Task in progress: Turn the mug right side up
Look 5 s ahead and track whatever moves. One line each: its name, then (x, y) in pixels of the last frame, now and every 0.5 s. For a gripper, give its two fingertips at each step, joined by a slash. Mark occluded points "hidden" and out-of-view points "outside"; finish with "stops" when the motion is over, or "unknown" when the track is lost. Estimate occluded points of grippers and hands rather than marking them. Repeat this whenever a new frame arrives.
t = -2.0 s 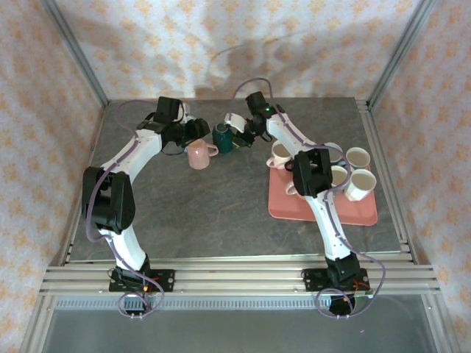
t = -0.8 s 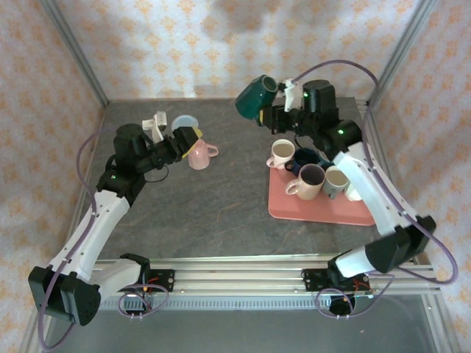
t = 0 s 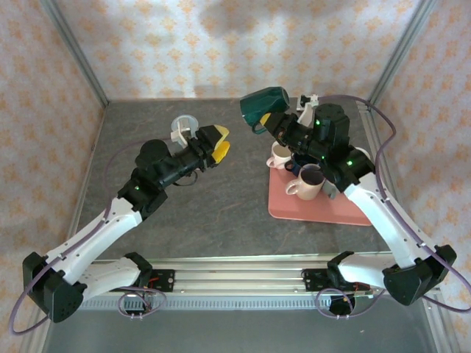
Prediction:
dark green mug: (263, 107) (261, 107) (255, 110) (248, 113) (245, 117) (243, 121) (238, 123) (234, 124) (236, 128) (246, 146) (260, 169)
left gripper: (229, 131)/(230, 145) (238, 132)/(241, 147) (239, 130)/(241, 145) (239, 128)/(241, 142) (238, 131)/(239, 144) (236, 135)/(237, 147) (231, 136)/(232, 145) (227, 136)/(227, 143) (226, 138)/(226, 143) (235, 153)/(234, 159) (250, 173)/(248, 179)
right gripper: (261, 122)/(263, 116) (258, 122)/(261, 117) (251, 125)/(253, 120) (244, 128)/(246, 123) (240, 132)/(243, 126) (238, 135)/(241, 130) (241, 143)/(238, 133) (250, 153)/(243, 138) (276, 163)/(276, 151) (293, 173)/(296, 162) (304, 182)/(304, 169)

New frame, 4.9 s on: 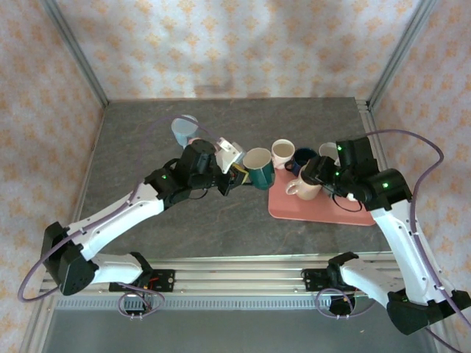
dark green mug: (258, 168) (266, 169) (274, 169) (281, 170) (283, 172) stops
left gripper: (248, 173)/(246, 179) (257, 175)/(254, 180) (265, 177)/(263, 181) (274, 179)/(272, 182) (276, 181)/(274, 184) (278, 181)/(276, 186) (281, 180)/(276, 186) (283, 179)/(272, 183) (273, 170)/(263, 174) (268, 162)/(263, 170) (269, 168)/(263, 178)
right gripper: (302, 181)/(304, 168) (309, 184)/(306, 170) (316, 187)/(309, 171) (322, 190)/(311, 172) (322, 190)/(311, 172) (322, 190)/(311, 172) (322, 190)/(311, 172) (323, 190)/(312, 172) (334, 191)/(324, 174) (349, 211)/(343, 194) (347, 230)/(345, 214)

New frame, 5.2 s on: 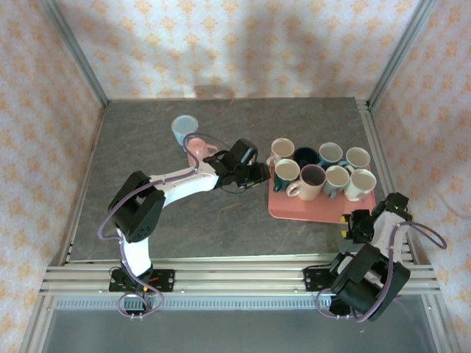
dark green mug: (286, 174) (286, 174) (286, 174) (286, 174) (280, 168) (272, 159) (270, 157) stops
salmon pink tray: (322, 188) (322, 188) (322, 188) (322, 188) (316, 181) (308, 170) (306, 167) stops
pale pink mug: (281, 152) (281, 152) (281, 152) (281, 152) (275, 146) (267, 138) (265, 136) (264, 135) hidden (264, 135) (264, 135)
navy mug: (305, 161) (305, 161) (305, 161) (305, 161) (298, 154) (290, 146) (288, 143) stops
teal-blue mug with pale interior: (329, 157) (329, 157) (329, 157) (329, 157) (322, 150) (314, 140) (311, 137) stops
grey-blue mug with cream interior: (355, 161) (355, 161) (355, 161) (355, 161) (348, 154) (339, 144) (335, 140) stops
cream mug with purple interior: (308, 182) (308, 182) (308, 182) (308, 182) (302, 175) (295, 166) (292, 163) stops
grey mug: (335, 182) (335, 182) (335, 182) (335, 182) (329, 174) (320, 163) (318, 160) stops
white mug: (359, 185) (359, 185) (359, 185) (359, 185) (352, 177) (343, 166) (341, 162) stops
left gripper: (270, 172)/(262, 182) (270, 177)/(263, 187) (269, 179)/(262, 187) (267, 181)/(261, 188) (263, 179)/(257, 187) (256, 169)/(250, 176) (236, 158)/(230, 167) (204, 156)/(198, 166) (184, 160)/(177, 170) (187, 152)/(176, 164) (190, 146)/(177, 159)
right gripper: (342, 235)/(341, 218) (342, 229)/(342, 215) (341, 226)/(341, 217) (339, 224)/(340, 218) (332, 216)/(333, 210) (325, 204)/(326, 199) (333, 198)/(331, 187) (322, 185)/(319, 171) (260, 171)/(264, 161) (222, 163)/(227, 154) (212, 157)/(216, 147)

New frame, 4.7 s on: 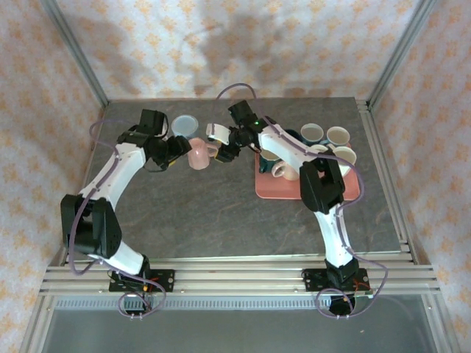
pink faceted mug: (200, 154) (200, 154) (200, 154) (201, 157) (204, 161) (212, 153) (220, 134) (221, 127) (216, 126) (218, 123) (208, 117)
left gripper: (190, 147)/(177, 160) (190, 145)/(177, 158) (191, 142)/(178, 156) (189, 142)/(177, 157) (185, 147)/(173, 162) (178, 157)/(168, 172) (176, 160)/(170, 175) (177, 162)/(176, 177) (177, 161)/(175, 176) (184, 154)/(185, 170) (188, 141)/(193, 156)
right gripper: (216, 159)/(219, 149) (210, 156)/(213, 147) (209, 156)/(211, 149) (210, 159)/(212, 153) (214, 164)/(216, 159) (222, 164)/(223, 159) (226, 151)/(226, 145) (221, 144)/(223, 138) (216, 141)/(218, 136) (215, 137)/(217, 132) (204, 132)/(207, 127)

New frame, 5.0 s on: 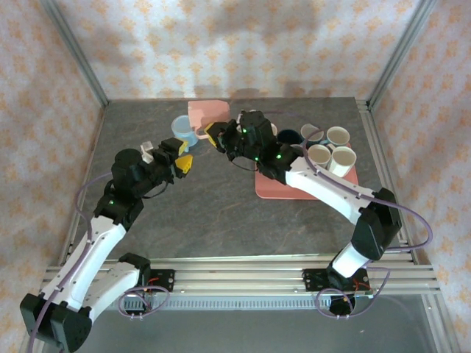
pink faceted mug: (208, 117) (205, 118) (202, 120) (200, 122) (199, 123) (199, 122) (199, 122) (200, 124) (203, 127) (209, 135) (224, 149)
left gripper: (188, 141)/(193, 156) (190, 135)/(194, 149) (192, 134)/(194, 146) (193, 136)/(194, 145) (193, 137)/(194, 144) (193, 137)/(194, 143) (193, 135)/(193, 142) (194, 136)/(193, 142) (196, 137)/(195, 143) (201, 145)/(201, 151) (214, 160)/(213, 165)
right gripper: (204, 132)/(207, 127) (201, 133)/(203, 128) (198, 135)/(200, 131) (196, 137)/(198, 133) (196, 139)/(197, 134) (195, 138)/(197, 134) (196, 140)/(196, 132) (201, 146)/(199, 133) (216, 150)/(214, 136) (245, 158)/(244, 145) (288, 163)/(285, 149)

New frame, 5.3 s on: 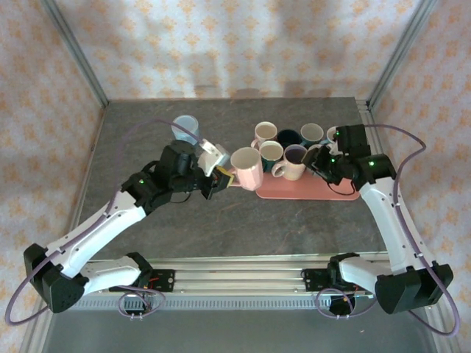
pink faceted mug: (247, 169) (280, 185) (295, 182) (305, 181) stops
left gripper: (233, 176)/(231, 181) (266, 189)/(263, 193) (283, 187)/(281, 191) (293, 186)/(291, 191) (299, 187)/(297, 191) (303, 186)/(295, 191) (298, 180)/(286, 184) (256, 158)/(244, 162) (206, 140)/(195, 143) (199, 143)/(187, 143) (196, 145)/(183, 146)
right gripper: (309, 172)/(303, 157) (335, 189)/(325, 173) (339, 191)/(328, 174) (340, 192)/(329, 176) (339, 193)/(328, 177) (338, 193)/(327, 177) (337, 192)/(326, 177) (314, 180)/(308, 166) (277, 163)/(281, 149) (273, 159)/(277, 145) (271, 156)/(275, 143)

